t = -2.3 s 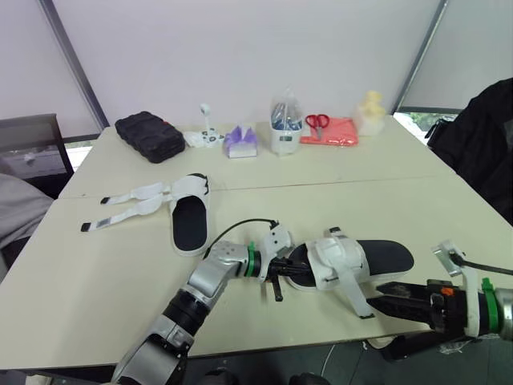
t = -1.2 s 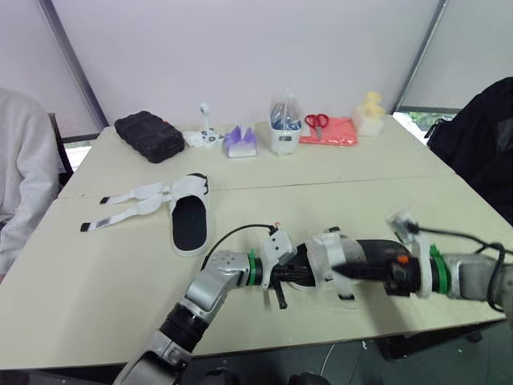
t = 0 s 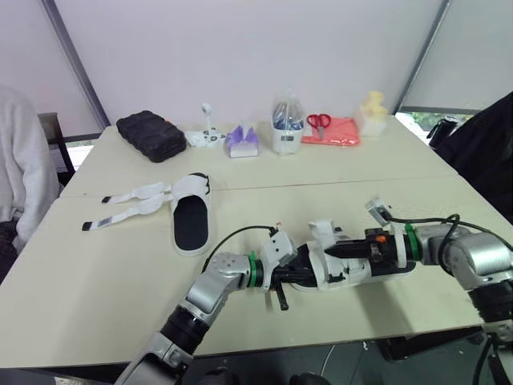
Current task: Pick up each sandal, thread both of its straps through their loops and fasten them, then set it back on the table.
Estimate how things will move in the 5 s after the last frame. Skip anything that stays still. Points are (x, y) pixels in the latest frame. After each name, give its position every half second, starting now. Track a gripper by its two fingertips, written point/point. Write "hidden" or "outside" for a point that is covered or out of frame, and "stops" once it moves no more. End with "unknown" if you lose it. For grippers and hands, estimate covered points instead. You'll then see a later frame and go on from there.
white sandal with black insole: (350, 263) (349, 262) (348, 259) (349, 256) (350, 257) (355, 265) (365, 278) stops
right gripper: (324, 251)/(329, 246) (320, 263)/(333, 249) (331, 279)/(346, 260) (343, 286)/(354, 272) (332, 290)/(342, 279) (334, 308)/(342, 302) (337, 332)/(344, 326) (331, 271)/(335, 268) (330, 246)/(333, 244) (321, 244)/(325, 237) (310, 246)/(315, 232)

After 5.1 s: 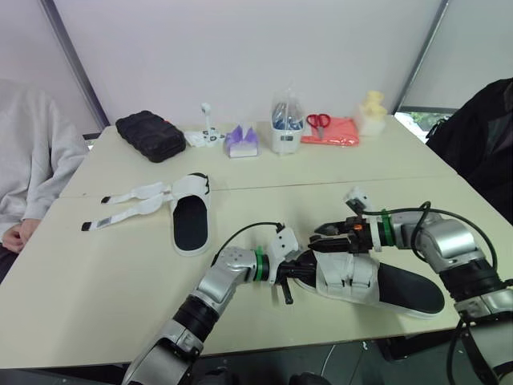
white sandal with black insole: (368, 280) (368, 278) (366, 277) (366, 277) (367, 278) (367, 278) (366, 278) (362, 267) (381, 237) (398, 219) (398, 219)
white sandal with black insole: (186, 213) (186, 213) (186, 213) (186, 213) (186, 213) (186, 213) (186, 213) (184, 213) (178, 215) (174, 216) (173, 216)
left gripper: (324, 271)/(322, 276) (324, 271)/(322, 276) (323, 268)/(321, 273) (323, 269)/(321, 274) (322, 270)/(321, 274) (318, 269)/(317, 273) (299, 260)/(296, 264) (283, 251)/(280, 256) (278, 243)/(274, 247) (269, 234)/(266, 238) (230, 219)/(226, 227)
right gripper: (308, 246)/(313, 231) (309, 225)/(313, 223) (325, 237)/(330, 234) (343, 248)/(348, 250) (362, 258)/(366, 265) (372, 265)/(376, 276) (351, 261)/(355, 268) (337, 246)/(341, 251) (362, 209)/(366, 208) (382, 183)/(388, 176) (348, 198)/(377, 195)

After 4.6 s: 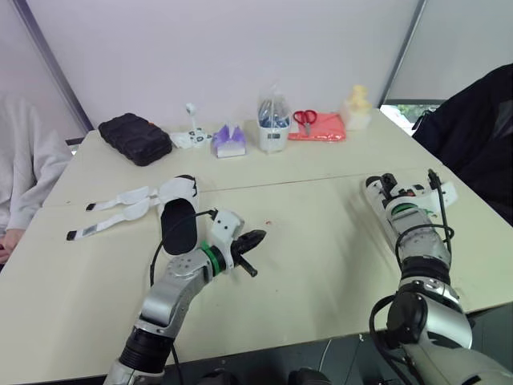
white sandal with black insole: (398, 218) (398, 219) (404, 222) (403, 222) (405, 222) (407, 223) (412, 225) (412, 225) (410, 225) (407, 224) (405, 224)
white sandal with black insole: (175, 216) (173, 216) (178, 214) (177, 214) (195, 222) (227, 236) (258, 249) (262, 257) stops
left gripper: (266, 232)/(264, 237) (220, 216)/(216, 225) (159, 189)/(166, 198) (177, 181)/(180, 190) (210, 193)/(210, 200) (252, 219)/(250, 224) (293, 241)/(288, 245) (305, 232)/(292, 234) (257, 228)/(255, 261) (243, 217)/(250, 243) (230, 206)/(245, 225)
right gripper: (382, 181)/(389, 174) (339, 202)/(374, 200) (289, 217)/(319, 200) (282, 214)/(313, 197) (290, 220)/(319, 203) (308, 232)/(333, 213) (321, 243)/(345, 222) (325, 255)/(347, 233) (329, 259)/(351, 237) (330, 253)/(346, 238) (331, 248)/(341, 238)

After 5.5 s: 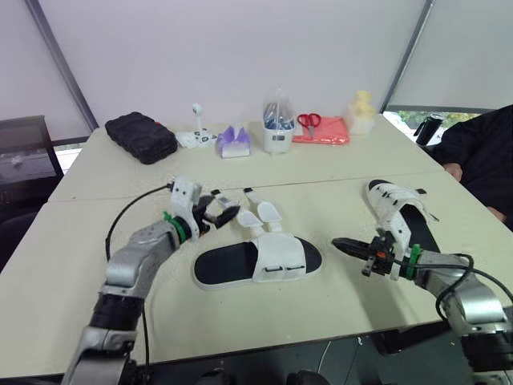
white sandal with black insole: (403, 223) (403, 223) (402, 223) (397, 220) (394, 220) (394, 220) (392, 220) (392, 220) (391, 221) (387, 221) (385, 221)
white sandal with black insole: (257, 257) (256, 257) (254, 257) (246, 257) (244, 257) (244, 257) (243, 259) stops
left gripper: (216, 195)/(240, 207) (220, 213)/(242, 220) (224, 221)/(246, 224) (228, 197)/(248, 195) (234, 201)/(239, 202) (259, 221)/(260, 225) (255, 214)/(248, 224) (223, 194)/(234, 211) (204, 185)/(230, 204) (240, 220)/(263, 219) (255, 218)/(267, 218)
right gripper: (331, 242)/(336, 239) (313, 255)/(315, 251) (296, 265)/(297, 260) (288, 263)/(289, 258) (284, 262)/(285, 258) (284, 263)/(285, 258) (282, 261)/(283, 257) (282, 261)/(283, 256) (282, 261)/(282, 256) stops

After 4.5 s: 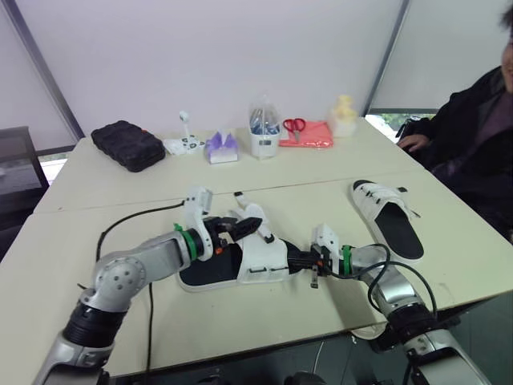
left gripper: (240, 220)/(263, 219) (255, 218)/(267, 218) (252, 212)/(258, 213) (236, 204)/(240, 205) (239, 203)/(244, 204) (243, 202)/(248, 203) (246, 201)/(252, 203) (240, 197)/(245, 205) (242, 187)/(244, 189) (242, 195)/(241, 199) (249, 208)/(247, 211)

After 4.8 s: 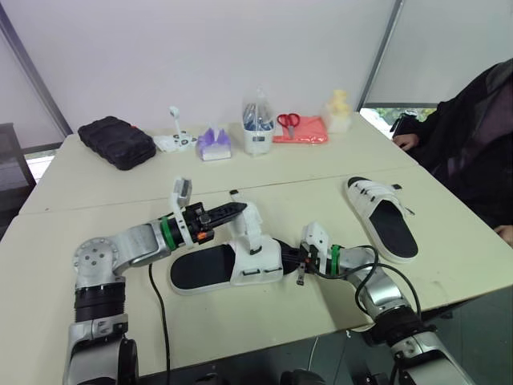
left gripper: (247, 205)/(245, 208) (251, 214)/(249, 217) (253, 216)/(251, 218) (255, 217)/(253, 219) (255, 229)/(253, 231) (255, 240)/(253, 243) (253, 241)/(251, 244) (250, 241)/(249, 243) (249, 241)/(248, 244) stops

